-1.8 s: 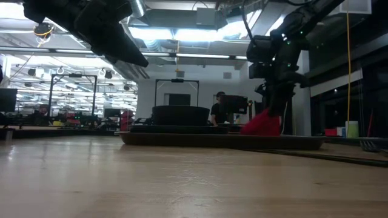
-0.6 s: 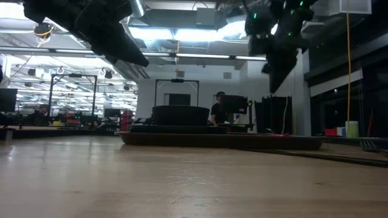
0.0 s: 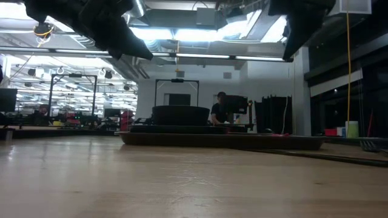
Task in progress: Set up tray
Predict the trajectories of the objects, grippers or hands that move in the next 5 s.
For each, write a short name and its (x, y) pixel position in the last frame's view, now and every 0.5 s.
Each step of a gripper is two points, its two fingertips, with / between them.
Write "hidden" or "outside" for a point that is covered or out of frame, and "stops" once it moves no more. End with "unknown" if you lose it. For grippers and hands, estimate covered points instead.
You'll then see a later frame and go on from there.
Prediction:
robot's left gripper: (153, 58)/(153, 57) (141, 61)/(140, 61) (127, 65)/(127, 65) (130, 57)/(130, 57) stops
robot's right gripper: (286, 59)/(286, 60) (286, 53)/(286, 53) (290, 92)/(290, 92) (322, 106)/(322, 107) (348, 106)/(348, 106) (377, 128)/(382, 129) (373, 143)/outside (373, 155)/outside (385, 157)/outside outside outside

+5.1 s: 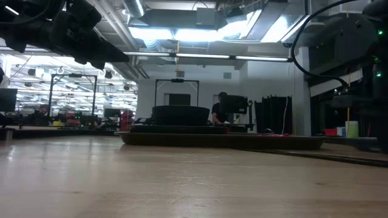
metal fork: (381, 149) (375, 140) (359, 115) (322, 84) (285, 69) (276, 72) (267, 74) (258, 78) (247, 78) (248, 96) (251, 118)
robot's right gripper: outside (371, 147)/(374, 147) (356, 117)/(357, 117) (314, 83)/(315, 83) (274, 65)/(274, 66) (255, 65)/(255, 66) (257, 71)/(258, 71) (252, 73)/(253, 73) (244, 74)/(245, 75) (247, 102)/(248, 103) (248, 118)/(249, 118)

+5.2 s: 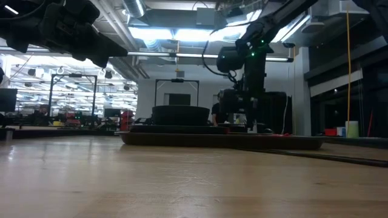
metal fork: (252, 127) (253, 128) (253, 134) (253, 135) (253, 135) hidden hidden hidden hidden hidden hidden
robot's right gripper: (249, 124)/(251, 124) (250, 128)/(251, 128) (251, 136)/(253, 136) (251, 136)/(253, 136) (250, 136)/(254, 136) (249, 124)/(252, 124) (255, 85)/(258, 86) (273, 69)/(276, 71) (329, 56)/(334, 59) outside outside

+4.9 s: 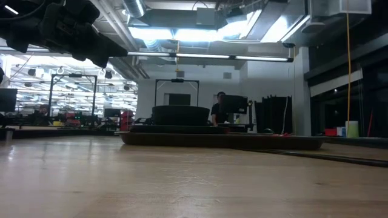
robot's right gripper: outside outside outside outside outside outside outside outside outside outside (348, 63)/(349, 64)

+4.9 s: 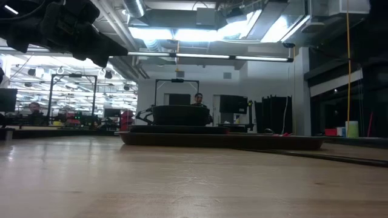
metal spoon: (375, 112) (315, 59) (252, 67) (239, 78) (233, 79) (239, 91) (241, 108) (241, 114) (243, 117) (243, 121) (243, 126)
robot's right gripper: (362, 62)/(363, 63) (302, 61)/(302, 61) (242, 66)/(243, 67) (232, 77)/(233, 77) (228, 78)/(229, 78) (235, 87)/(236, 88) (240, 111)/(240, 111) (239, 114)/(240, 115) (238, 112)/(239, 112) (238, 128)/(239, 128) (239, 132)/(240, 133)

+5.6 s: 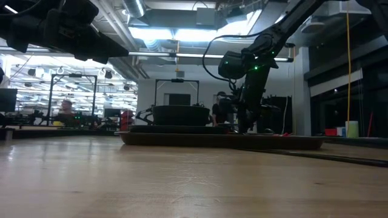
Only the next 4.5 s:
robot's left gripper: (129, 53)/(128, 53) (129, 53)/(128, 53) (128, 53)/(128, 53) (129, 53)/(128, 53) (124, 64)/(124, 64) (123, 68)/(123, 68) (123, 66)/(123, 66) (123, 65)/(123, 65) (124, 50)/(124, 50) (148, 61)/(148, 61)
robot's right gripper: (240, 134)/(241, 134) (240, 134)/(241, 134) (239, 134)/(242, 134) (233, 127)/(236, 128) (236, 102)/(238, 103) (238, 86)/(239, 86) (257, 87)/(257, 87) (266, 76)/(266, 76) (278, 83)/(278, 83) (335, 93)/(335, 94)

